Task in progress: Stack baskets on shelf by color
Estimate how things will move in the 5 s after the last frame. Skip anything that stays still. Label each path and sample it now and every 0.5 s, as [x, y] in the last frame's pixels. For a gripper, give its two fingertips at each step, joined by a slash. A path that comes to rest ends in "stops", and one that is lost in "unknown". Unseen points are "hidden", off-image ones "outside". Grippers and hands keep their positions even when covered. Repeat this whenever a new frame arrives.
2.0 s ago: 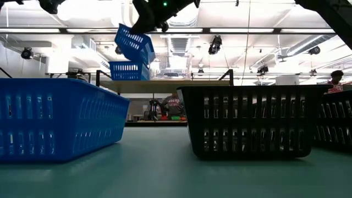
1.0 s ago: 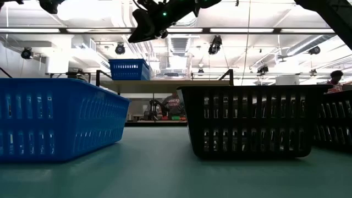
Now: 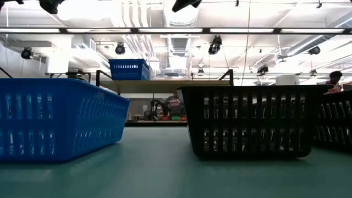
robot's left gripper: outside outside [97, 21]/[97, 21] outside [101, 38]/[101, 38] [103, 58]/[103, 58] [110, 63]/[110, 63] [104, 56]/[104, 56] [116, 38]/[116, 38] [120, 26]/[120, 26] [125, 15]/[125, 15]
robot's right gripper: [172, 9]/[172, 9] [224, 31]/[224, 31] [231, 28]/[231, 28] [237, 41]/[237, 41] [238, 40]/[238, 40] [239, 39]/[239, 39] [239, 39]/[239, 39] [255, 51]/[255, 52] [286, 86]/[280, 86] [282, 100]/[279, 98] [280, 104]/[278, 103]

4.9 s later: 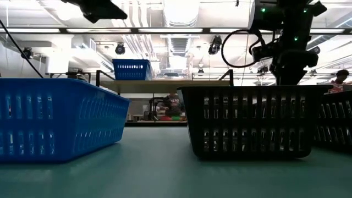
clear plastic bin: hidden hidden [279, 78] [268, 59] [254, 31] [206, 23] [174, 20] [175, 32] [175, 44] [174, 49] [174, 51]
robot's left gripper: [125, 15]/[125, 15] [130, 3]/[130, 3] [133, 2]/[133, 2] outside outside outside outside outside outside stops
robot's right gripper: [280, 103]/[278, 102] [281, 110]/[281, 110] [276, 84]/[276, 84] [259, 43]/[259, 43] [245, 14]/[245, 14] [203, 4]/[203, 4] [173, 4]/[173, 4] [174, 25]/[174, 25] [174, 30]/[174, 30] [173, 32]/[173, 32] [169, 27]/[170, 26]

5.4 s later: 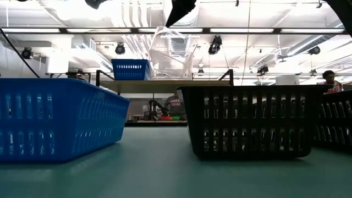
robot's left gripper: outside outside outside outside [140, 29]/[140, 29] [144, 45]/[144, 45] [147, 48]/[147, 48] [147, 48]/[147, 48] [146, 46]/[146, 46] [148, 22]/[148, 22] [158, 49]/[158, 49]
robot's right gripper: [167, 26]/[168, 26] [160, 26]/[160, 26] [157, 32]/[157, 32] [182, 26]/[182, 26] [207, 51]/[207, 51] [200, 60]/[200, 60] [192, 58]/[192, 58] [191, 55]/[191, 55] [193, 49]/[193, 49] [210, 26]/[210, 26] [214, 11]/[214, 11]

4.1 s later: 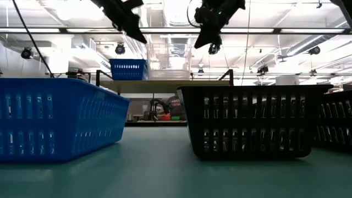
black slotted basket: [252, 122] [252, 122] [252, 122] [252, 122] [252, 122] [252, 122] [252, 122] [252, 122] [252, 122] [252, 122] [250, 114]
robot's left gripper: [144, 41]/[144, 41] [150, 21]/[150, 21] [157, 55]/[157, 55] [158, 58]/[158, 58] [163, 54]/[163, 54] [168, 24]/[168, 24] outside outside outside outside outside
robot's right gripper: [196, 47]/[196, 47] [210, 22]/[210, 22] [214, 10]/[214, 10] [215, 19]/[215, 19] [217, 23]/[217, 23] [215, 18]/[215, 18] outside outside outside [236, 57]/[221, 72] [215, 101]/[209, 104]

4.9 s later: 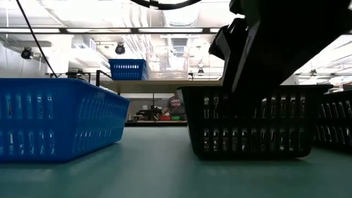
black slotted basket: [252, 122] [241, 85] [231, 49] [224, 24] [220, 39] [217, 55] [213, 62] [211, 66] [210, 70] stops
robot's right gripper: [217, 102]/[209, 105] [215, 97]/[214, 97] [219, 9]/[219, 9] outside [213, 31]/[213, 31] [210, 47]/[210, 47] [207, 53]/[207, 53] [206, 59]/[206, 59] [203, 68]/[203, 68] [202, 69]/[202, 69] [203, 60]/[204, 61]

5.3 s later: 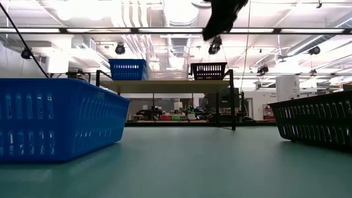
black slotted basket: [329, 120] [329, 120] [329, 120] [329, 120] [329, 120] [329, 120] [329, 120] [331, 102] [250, 10] [207, 2] [213, 32]
robot's right gripper: [202, 36]/[203, 40] outside/[204, 3] outside outside/[220, 2] outside outside outside outside outside outside [216, 29]/[216, 29]

